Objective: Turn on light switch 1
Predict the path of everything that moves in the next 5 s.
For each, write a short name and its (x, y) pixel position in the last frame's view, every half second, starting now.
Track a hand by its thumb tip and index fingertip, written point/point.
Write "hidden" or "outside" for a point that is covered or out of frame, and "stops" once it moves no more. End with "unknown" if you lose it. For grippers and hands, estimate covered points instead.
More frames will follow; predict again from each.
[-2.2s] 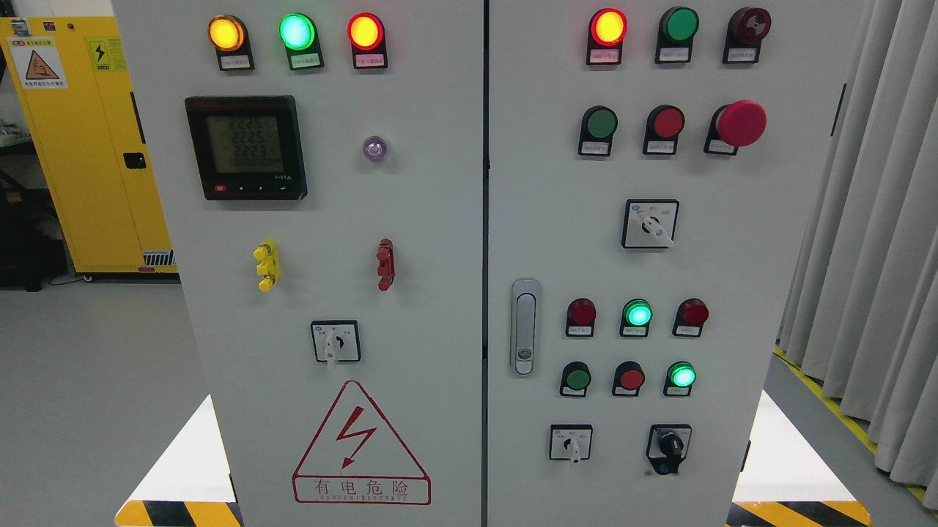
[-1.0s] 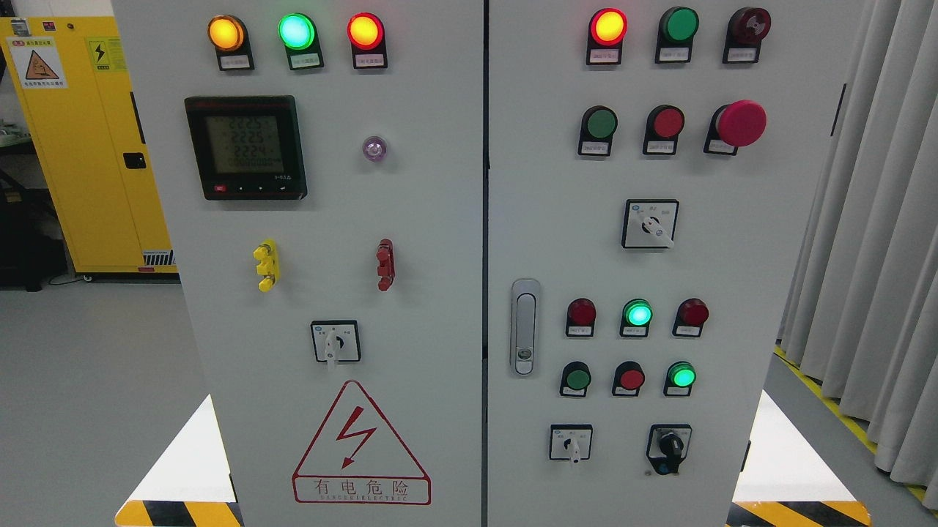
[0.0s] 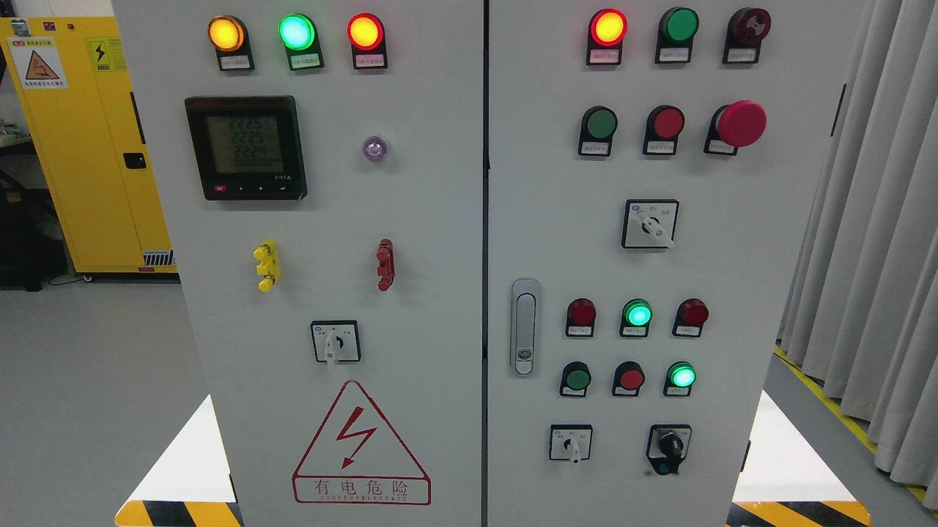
grey five-fingered robot hand: outside outside outside outside outside (319, 498)/(305, 506) (319, 451)/(305, 461) (322, 410)/(309, 421) (333, 394)/(320, 404) (336, 386)/(322, 396) (339, 379)/(326, 389)

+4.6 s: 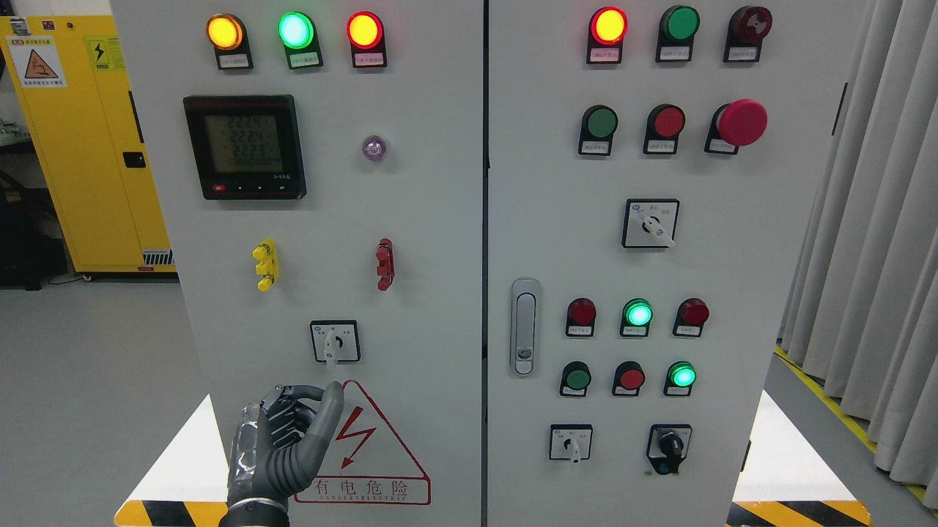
grey five-fingered robot hand: (336, 385)/(322, 395) (340, 378)/(327, 388) (340, 368)/(327, 380) (340, 362)/(327, 374) (340, 352)/(326, 365) (342, 349)/(325, 362) stops

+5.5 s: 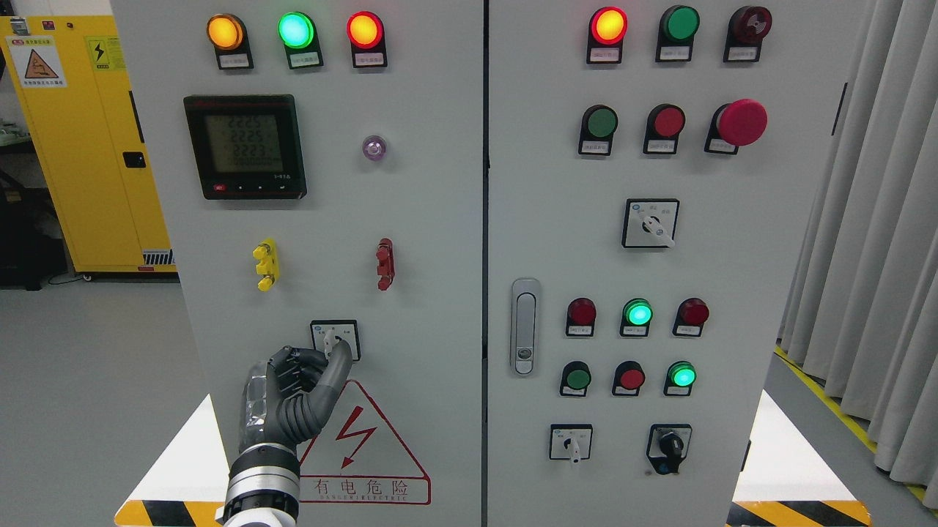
grey five-fingered robot hand: (343, 343)/(325, 360) (340, 341)/(325, 359) (339, 338)/(325, 357) (337, 338)/(325, 357) (336, 338)/(325, 357) (334, 338)/(324, 359) (334, 338)/(324, 359) (343, 336)/(326, 361) (343, 340)/(326, 366) (336, 366)/(320, 388) (321, 439)/(307, 454)

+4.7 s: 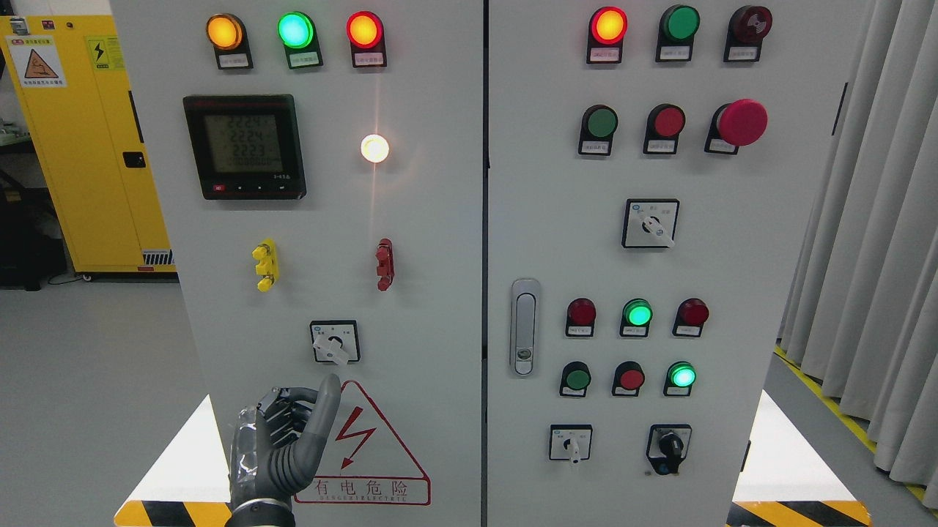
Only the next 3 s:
grey five-fingered robot hand: (333, 376)/(318, 397) (317, 460)/(303, 473) outside outside outside outside outside

